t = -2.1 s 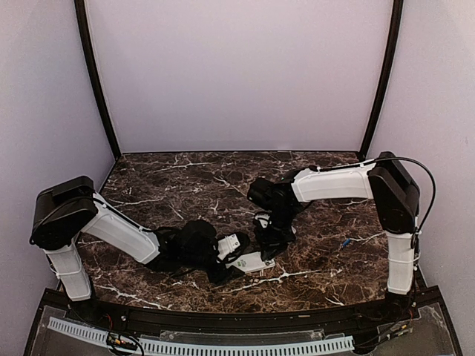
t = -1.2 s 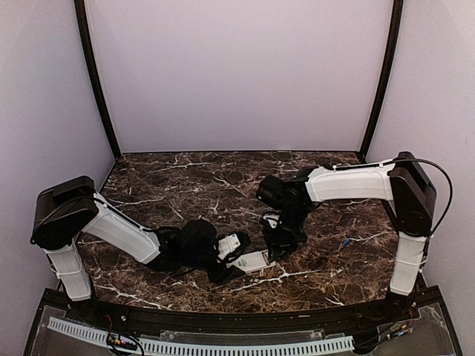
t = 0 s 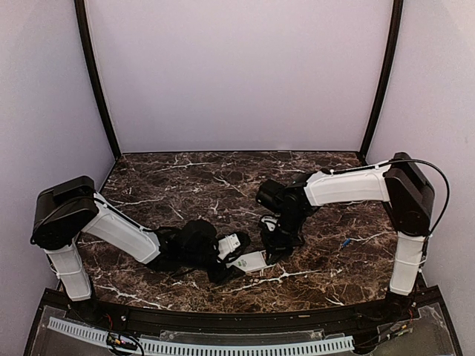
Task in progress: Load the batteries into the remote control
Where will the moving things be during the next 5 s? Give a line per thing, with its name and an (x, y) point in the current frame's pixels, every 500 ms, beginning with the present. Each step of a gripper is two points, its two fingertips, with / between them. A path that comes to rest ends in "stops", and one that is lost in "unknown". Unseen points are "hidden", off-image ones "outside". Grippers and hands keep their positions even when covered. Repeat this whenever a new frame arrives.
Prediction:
blue battery: (346, 243) (346, 243) (346, 243) (346, 243) (346, 243) (346, 243) (346, 243) (339, 245) (322, 247) (300, 246) (303, 249)
robot's right gripper: (268, 263)/(271, 262) (268, 264)/(270, 263) (267, 262)/(268, 262) (266, 260)/(267, 260) (269, 250)/(273, 249) (338, 231)/(346, 233) (345, 234)/(354, 237) (341, 239)/(342, 239) (326, 245)/(326, 245) (296, 240)/(297, 240) (304, 245)/(305, 245)

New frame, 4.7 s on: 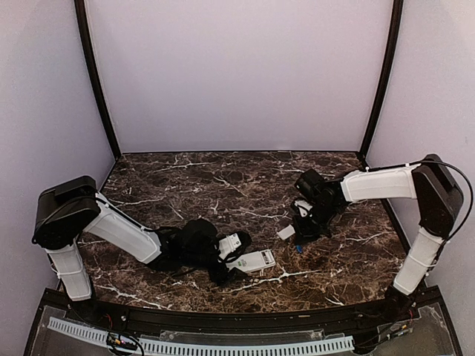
blue battery: (298, 248) (307, 251) (308, 250) (308, 250) (308, 250) hidden hidden hidden (278, 201) (279, 205) (271, 240)
robot's left gripper: (236, 255)/(245, 275) (236, 255)/(245, 275) (232, 255)/(242, 276) (226, 255)/(236, 277) (226, 255)/(236, 277) (226, 255)/(236, 276) (226, 254)/(236, 276) (226, 254)/(236, 276) (222, 253)/(233, 276) (224, 254)/(234, 276) (235, 255)/(244, 276)
robot's right gripper: (297, 242)/(298, 242) (302, 246)/(311, 246) (290, 188)/(300, 177) (311, 245)/(294, 222) (319, 254)/(300, 244) (315, 253)/(303, 247) (311, 253)/(306, 251) (305, 253)/(304, 253) (274, 211)/(274, 209) (274, 199)/(275, 199) (264, 242)/(266, 241)

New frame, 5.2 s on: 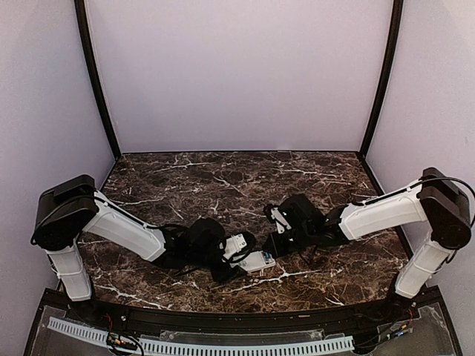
robot's left gripper: (237, 256)/(245, 274) (237, 257)/(245, 273) (237, 257)/(245, 273) (237, 257)/(245, 273) (237, 257)/(245, 273) (237, 257)/(245, 273) (238, 257)/(245, 273) (238, 257)/(245, 273) (238, 257)/(245, 273) (238, 256)/(245, 273) (233, 245)/(244, 271)
robot's right gripper: (264, 247)/(265, 247) (265, 249)/(267, 248) (264, 250)/(271, 248) (262, 231)/(266, 229) (260, 240)/(264, 239) (261, 245)/(264, 244) (263, 247)/(263, 247) (267, 251)/(267, 251) (264, 244)/(264, 244) (267, 255)/(267, 255) (278, 225)/(285, 221)

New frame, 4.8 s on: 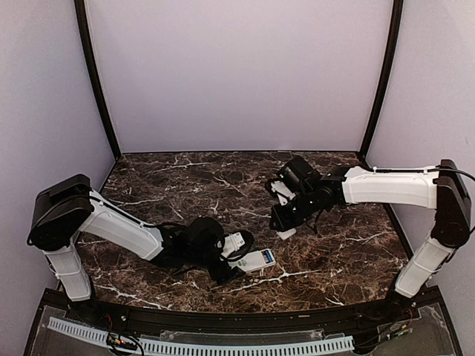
white battery cover: (286, 232) hidden hidden (271, 234) (263, 247) (260, 249) (260, 248) (262, 241) (267, 221) (269, 212) (273, 211)
robot's left gripper: (234, 252)/(244, 275) (231, 226)/(244, 255) (227, 226)/(238, 256) (231, 215)/(235, 252) (244, 229)/(241, 254) (253, 243)/(250, 257) (257, 239)/(255, 250) (256, 248)/(256, 249) (264, 227)/(264, 229) (265, 215)/(265, 216) (270, 217)/(271, 218)
robot's right gripper: (271, 226)/(277, 225) (277, 237)/(283, 233) (277, 237)/(277, 237) (262, 236)/(262, 236) (260, 252)/(260, 252) (257, 248)/(257, 248) (257, 249)/(257, 249) (257, 248)/(256, 245) (274, 192)/(273, 181) (277, 205)/(274, 196) (276, 204)/(274, 199)

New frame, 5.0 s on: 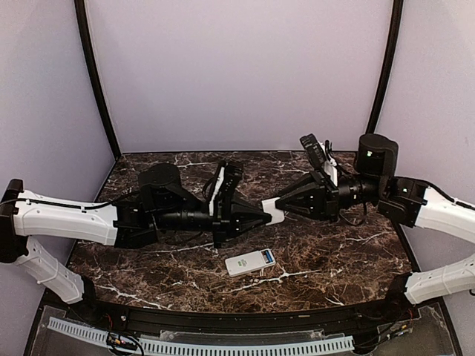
robot's right gripper: (276, 204)/(275, 199) (273, 208)/(272, 205) (270, 216)/(267, 211) (270, 214)/(268, 209) (273, 214)/(270, 208) (274, 213)/(271, 208) (275, 214)/(274, 213) (273, 214)/(272, 213) (273, 217)/(271, 213) (273, 212)/(271, 208) (271, 214)/(270, 213)

